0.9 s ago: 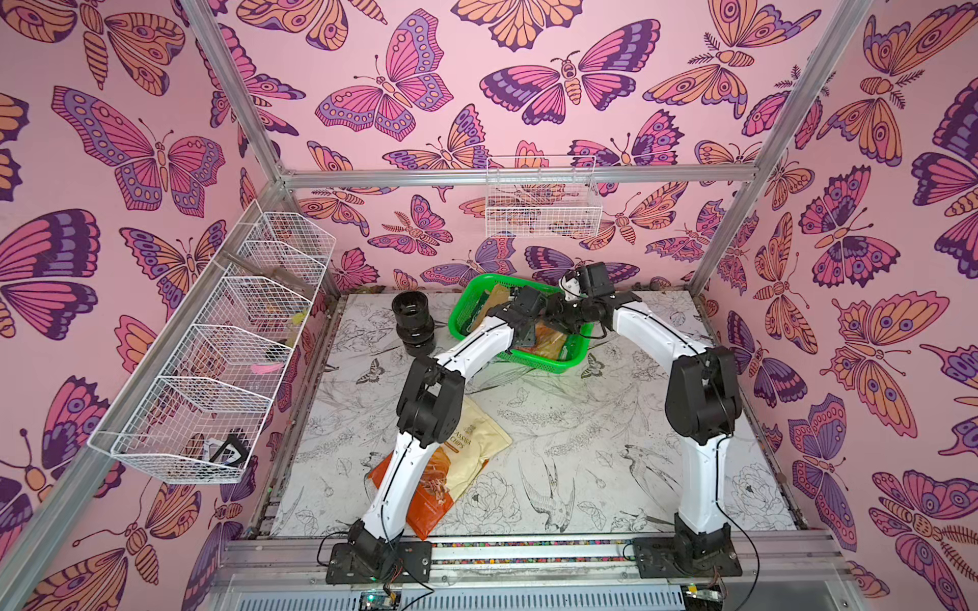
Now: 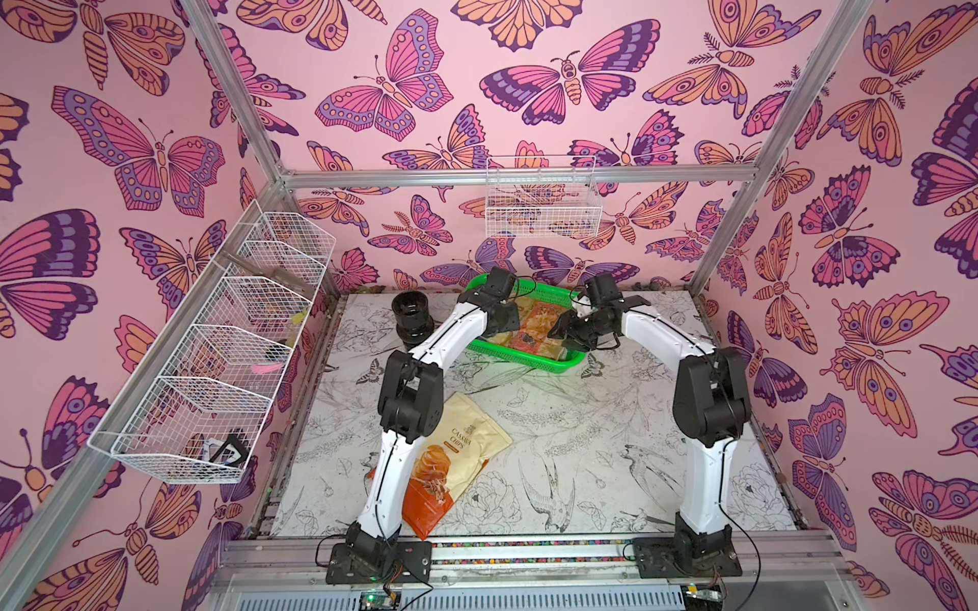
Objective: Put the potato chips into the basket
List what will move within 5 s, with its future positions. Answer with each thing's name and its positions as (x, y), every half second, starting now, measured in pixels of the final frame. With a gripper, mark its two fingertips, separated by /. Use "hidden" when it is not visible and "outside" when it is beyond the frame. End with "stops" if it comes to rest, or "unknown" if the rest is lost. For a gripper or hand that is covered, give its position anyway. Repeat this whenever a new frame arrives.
orange and cream chip bag: (439, 463) (439, 463) (439, 463) (439, 463) (439, 463) (443, 454) (484, 421) (517, 380) (538, 330) (531, 324) (524, 318)
robot's left gripper: (498, 324)/(516, 321) (451, 287)/(477, 291) (388, 294)/(417, 296) (362, 294)/(392, 295) (342, 294)/(374, 291) (343, 293)/(375, 291) (357, 294)/(387, 293) (386, 299)/(414, 301) (429, 310)/(455, 320) (453, 321)/(477, 335) (451, 320)/(475, 334)
robot's right gripper: (548, 335)/(561, 344) (504, 356)/(522, 351) (466, 431)/(482, 410) (454, 474)/(462, 448) (456, 466)/(457, 461) (462, 460)/(462, 459) (498, 425)/(498, 424) (531, 395)/(531, 394) (546, 328)/(547, 328) (523, 296)/(523, 296) (517, 308)/(522, 308)

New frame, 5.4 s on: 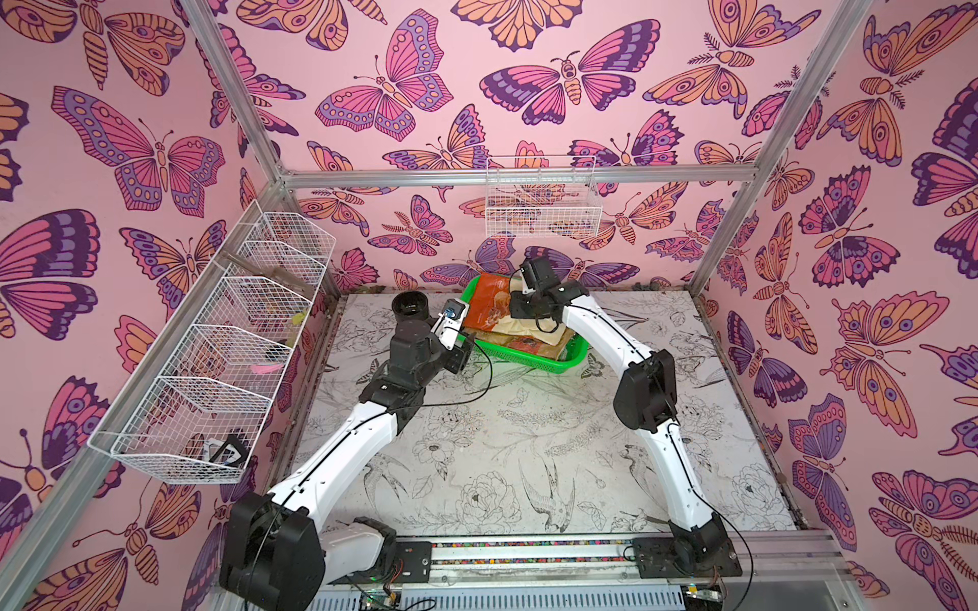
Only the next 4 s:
robot's left gripper: (450, 320)/(474, 334) (453, 320)/(477, 334) (453, 320)/(477, 334) (452, 320)/(476, 334) (453, 320)/(477, 335) (439, 314)/(464, 326) (412, 318)/(438, 323) (361, 360)/(386, 352) (362, 383)/(386, 376)
robot's right gripper: (508, 307)/(523, 308) (530, 301)/(548, 302) (526, 318)/(544, 320) (511, 293)/(527, 293) (512, 303)/(528, 304) (575, 274)/(595, 278) (651, 336)/(673, 346) (663, 368)/(686, 375) (656, 376)/(680, 379)

